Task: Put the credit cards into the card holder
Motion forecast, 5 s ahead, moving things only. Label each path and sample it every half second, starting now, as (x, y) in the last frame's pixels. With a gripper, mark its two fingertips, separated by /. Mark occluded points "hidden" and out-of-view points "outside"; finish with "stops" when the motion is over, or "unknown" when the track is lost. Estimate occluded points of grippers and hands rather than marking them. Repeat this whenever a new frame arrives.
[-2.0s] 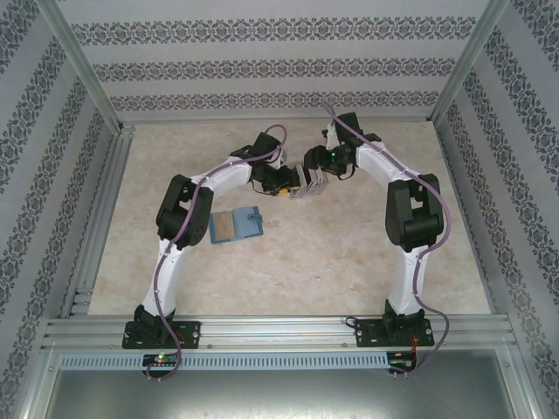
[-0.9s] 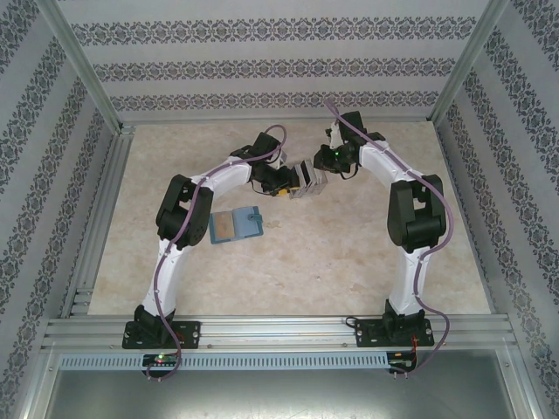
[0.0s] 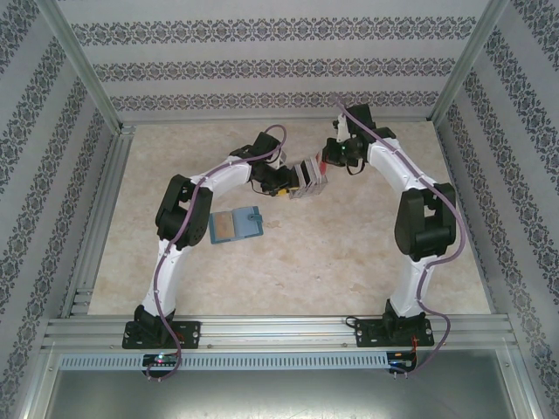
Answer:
red and white credit card: (322, 163) (319, 153) (290, 173) (260, 197) (243, 220) (241, 225) (241, 226) (240, 226) (238, 225) (238, 222) (235, 220)
robot's left gripper: (288, 192)/(297, 188) (280, 188)/(289, 184) (241, 193)/(250, 189) (204, 210)/(214, 204) (203, 224)/(213, 219) (206, 234)/(215, 229) (210, 236)/(217, 232) stops
robot's right gripper: (324, 159)/(325, 159) (326, 148)/(326, 148) (297, 168)/(297, 168) (263, 197)/(264, 197) (247, 217)/(247, 217) (245, 222)/(246, 222) (246, 224)/(247, 224) (246, 225)/(247, 225) (245, 224)/(246, 224) (245, 219)/(246, 219) (242, 219)/(242, 220)

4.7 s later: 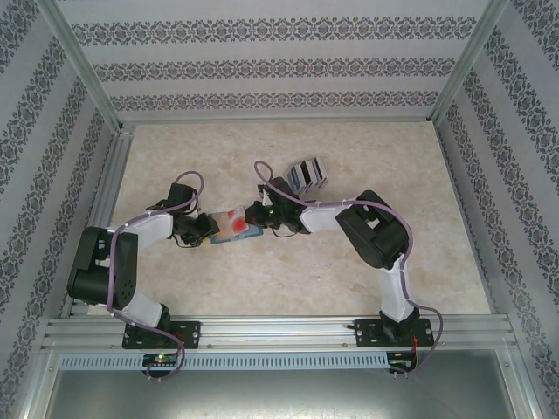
red and white credit card: (238, 221) (233, 220) (232, 223) (230, 225) (227, 226) (225, 226) (225, 227) (226, 230) stops
robot's left gripper: (211, 236)/(217, 232) (211, 236)/(217, 232) (211, 236)/(217, 232) (211, 235)/(218, 232) (212, 235)/(219, 232) (212, 235)/(219, 231) (211, 229)/(219, 225) (212, 219)/(219, 214) (213, 217)/(220, 212) (218, 209)/(225, 205) (223, 209)/(230, 204)
robot's right gripper: (245, 218)/(246, 219) (239, 219)/(240, 219) (238, 221)/(239, 221) (240, 225)/(241, 225) (233, 225)/(234, 225) (231, 225)/(233, 225) (230, 226)/(233, 226) (229, 233)/(239, 232) (240, 235)/(252, 233) (261, 229)/(274, 229) (286, 219)/(296, 220)

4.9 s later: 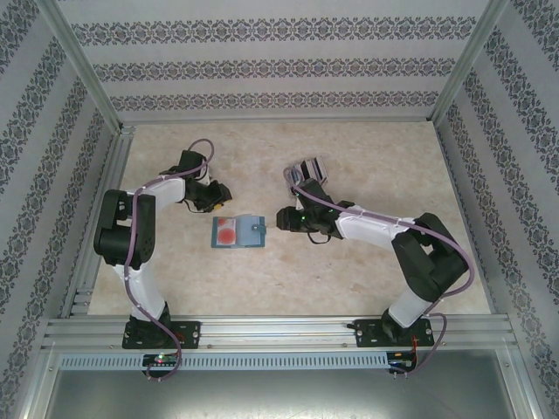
blue card holder: (238, 231) (241, 233) (243, 235) (244, 234) (242, 230) (243, 221) stops
red and white credit card: (226, 231) (236, 235) (246, 239) (252, 238) (254, 230) (255, 219) stops
robot's left gripper: (223, 204)/(230, 200) (220, 221)/(227, 217) (224, 250)/(231, 247) (239, 258)/(246, 255) (249, 251)/(256, 247) (259, 228)/(266, 224) (264, 208)/(273, 205) (279, 184)/(288, 181) (288, 175)/(296, 171) (289, 179)/(297, 175) (289, 181)/(297, 177)
robot's right gripper: (280, 221)/(291, 222) (280, 225)/(289, 226) (260, 241)/(268, 242) (241, 215)/(249, 216) (273, 176)/(282, 178) (319, 180)/(331, 182) (334, 181)/(347, 185) (343, 164)/(355, 169) (333, 160)/(344, 167) (313, 159)/(324, 165) (314, 162)/(326, 167)

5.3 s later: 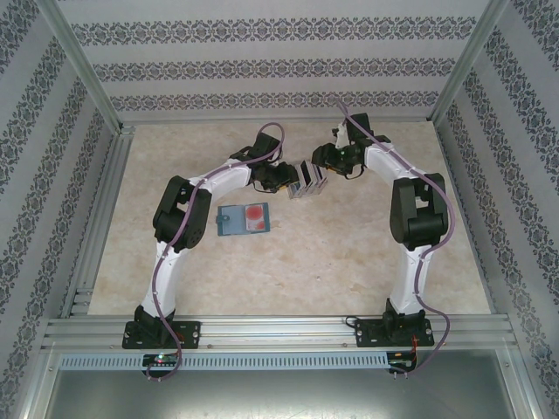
blue card holder: (243, 219) (243, 219) (243, 219) (243, 219) (243, 219) (243, 219) (243, 219) (243, 219) (243, 219) (231, 217) (229, 219)
red and white credit card: (255, 217) (255, 217) (255, 217) (255, 217) (255, 217) (255, 217) (255, 217) (255, 217) (255, 217) (242, 214) (240, 214)
gold credit card with black stripe: hidden hidden hidden hidden (319, 168) (324, 162) (320, 165) (279, 198) (262, 218) (270, 218) (250, 205)
robot's left gripper: (287, 185)/(296, 181) (287, 185)/(296, 181) (287, 185)/(296, 181) (288, 185)/(296, 181) (288, 186)/(296, 181) (287, 187)/(296, 182) (277, 182)/(286, 178) (242, 209)/(250, 205) (236, 217)/(242, 214) (221, 215)/(228, 211) (219, 209)/(226, 205)
robot's right gripper: (313, 162)/(325, 168) (306, 164)/(318, 169) (305, 164)/(318, 168) (310, 165)/(318, 167) (319, 165)/(321, 165) (324, 158)/(326, 158) (323, 158)/(325, 159) (276, 200)/(278, 200) (265, 214)/(267, 214) (272, 215)/(273, 215) (254, 199)/(255, 200)

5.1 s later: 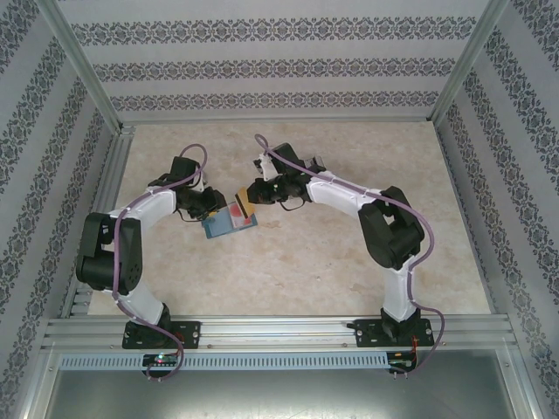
gold credit card with black stripe: (245, 203) (238, 208) (236, 211) (235, 211) (236, 212) (237, 212) (233, 214) (230, 215) (226, 217) stops
robot's left gripper: (218, 210)/(225, 206) (213, 222)/(218, 219) (214, 221)/(218, 219) (214, 221)/(217, 219) (213, 221)/(217, 219) (213, 222)/(216, 220) (213, 222)/(216, 220) (213, 222)/(216, 220) (212, 222)/(215, 220) (200, 226)/(208, 221) (201, 231)/(202, 230)
robot's right gripper: (249, 198)/(250, 198) (239, 205)/(241, 205) (238, 210)/(239, 210) (237, 208)/(239, 208) (239, 209)/(241, 209) (240, 209)/(241, 209) (237, 208)/(239, 208) (234, 214)/(235, 214) (231, 214)/(232, 215) stops

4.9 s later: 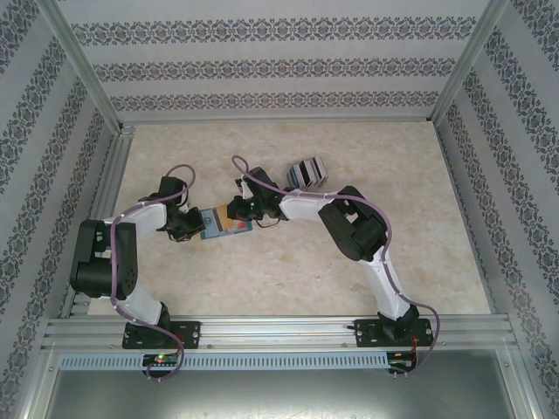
blue card holder: (225, 221) (226, 220) (226, 220) (226, 221) (229, 222) (233, 223) (234, 223) (234, 223) (236, 221) (239, 221) (238, 226)
red and white credit card: (237, 218) (237, 217) hidden hidden hidden (244, 217) (244, 217) (244, 217) (245, 216) (249, 222) (250, 229)
gold credit card with black stripe: (223, 218) (220, 220) (220, 221) (220, 222) (224, 224) (228, 225) (230, 226) (231, 226) stops
robot's left gripper: (201, 231)/(203, 230) (202, 231)/(203, 231) (204, 232)/(204, 232) (202, 237)/(207, 233) (202, 228)/(211, 223) (213, 223)/(225, 223) (211, 228)/(225, 230) (210, 227)/(219, 229) (214, 222)/(214, 222) (218, 215)/(218, 215) (223, 217)/(224, 217)
robot's right gripper: (229, 215)/(231, 215) (226, 216)/(228, 216) (222, 217)/(224, 217) (224, 219)/(229, 219) (228, 222)/(236, 222) (239, 219)/(247, 219) (240, 218)/(248, 218) (241, 219)/(248, 219) (240, 214)/(247, 214) (247, 214)/(254, 214) (253, 224)/(262, 223)

